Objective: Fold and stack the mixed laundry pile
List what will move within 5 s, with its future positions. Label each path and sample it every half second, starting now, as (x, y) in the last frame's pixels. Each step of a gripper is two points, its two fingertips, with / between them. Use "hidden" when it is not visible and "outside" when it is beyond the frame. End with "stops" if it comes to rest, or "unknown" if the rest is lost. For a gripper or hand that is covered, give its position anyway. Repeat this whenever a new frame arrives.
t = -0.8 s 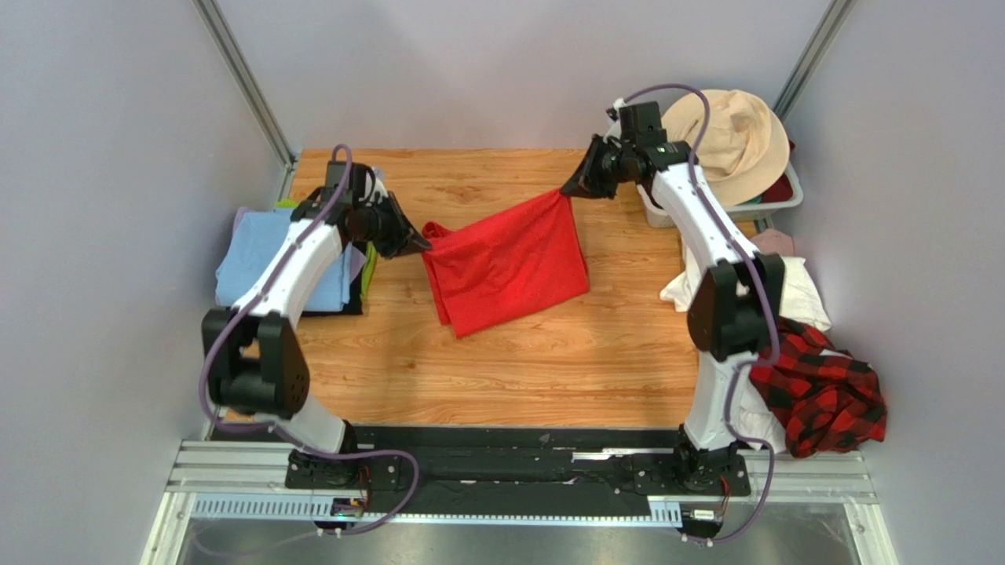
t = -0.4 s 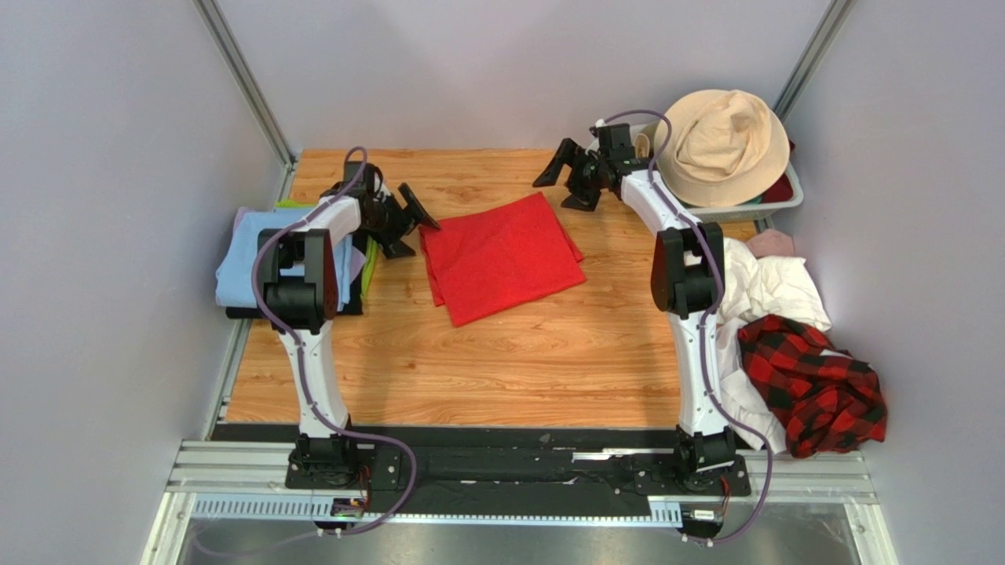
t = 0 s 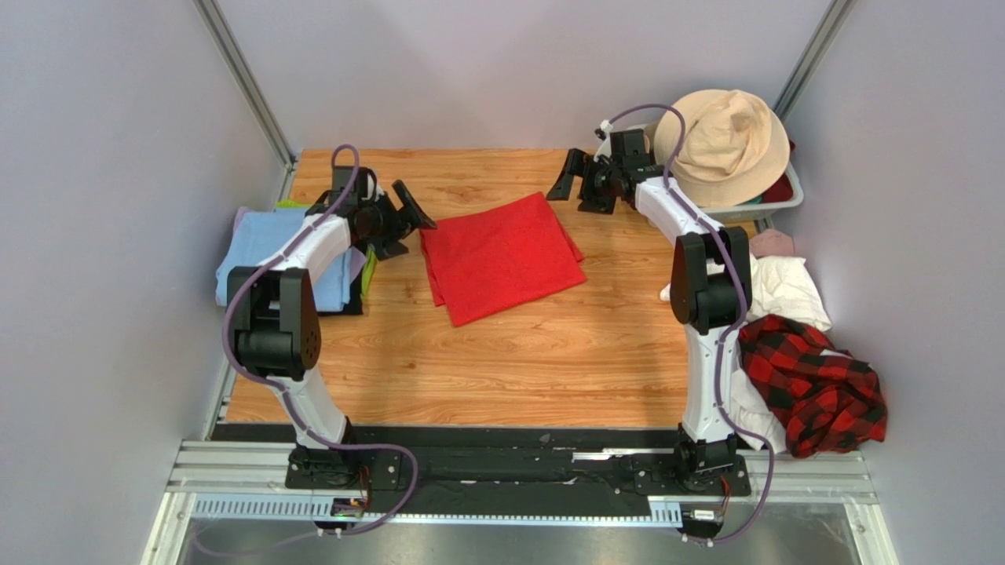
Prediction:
red t-shirt: (502, 259) (502, 259) (506, 264) (506, 270) (506, 270) (506, 270) (506, 269) (499, 268) (478, 258) (390, 239) (301, 274)
robot's left gripper: (411, 249)/(437, 227) (421, 278)/(448, 260) (420, 277)/(448, 261) (428, 271)/(455, 257) (432, 254)/(458, 241) (441, 253)/(464, 242) (464, 251)/(465, 251) (457, 250)/(457, 250) (435, 228)/(435, 228) (339, 217)/(339, 217) (243, 240)/(243, 240)
robot's right gripper: (550, 198)/(579, 208) (553, 237)/(582, 242) (571, 280)/(572, 280) (564, 293)/(596, 299) (556, 242)/(588, 253) (560, 250)/(584, 260) (554, 255)/(559, 258) (550, 256)/(550, 256) (536, 244)/(537, 244) (463, 231)/(464, 231) (350, 256)/(350, 256)

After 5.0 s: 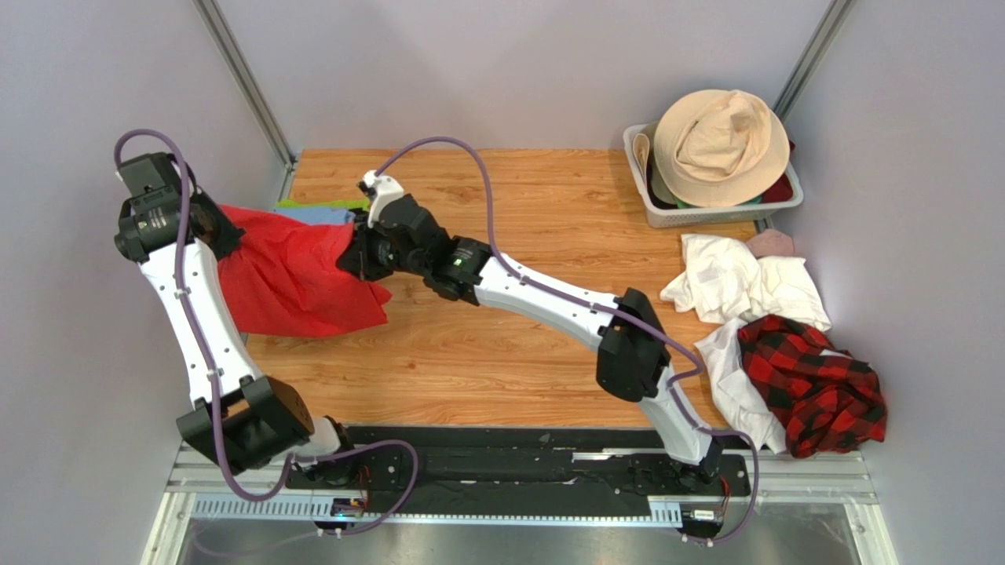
red t-shirt: (298, 275) (284, 270) (281, 255) (281, 248) (280, 245) (286, 254) stops
robot's left gripper: (235, 245)/(235, 245) (220, 241)/(220, 241) (215, 225)/(215, 225) (216, 216)/(216, 216) (213, 210)/(215, 209) (203, 219)/(226, 194) (212, 221)/(234, 196) (219, 235)/(247, 202) (324, 240)/(355, 220) (401, 288)/(433, 286) (400, 302)/(432, 304)
robot's right gripper: (344, 260)/(344, 260) (328, 255)/(328, 255) (327, 228)/(327, 228) (340, 223)/(341, 223) (332, 217)/(347, 217) (330, 220)/(358, 220) (336, 215)/(365, 214) (369, 213)/(401, 210) (467, 231)/(504, 224) (575, 294)/(614, 288) (612, 320)/(649, 320)

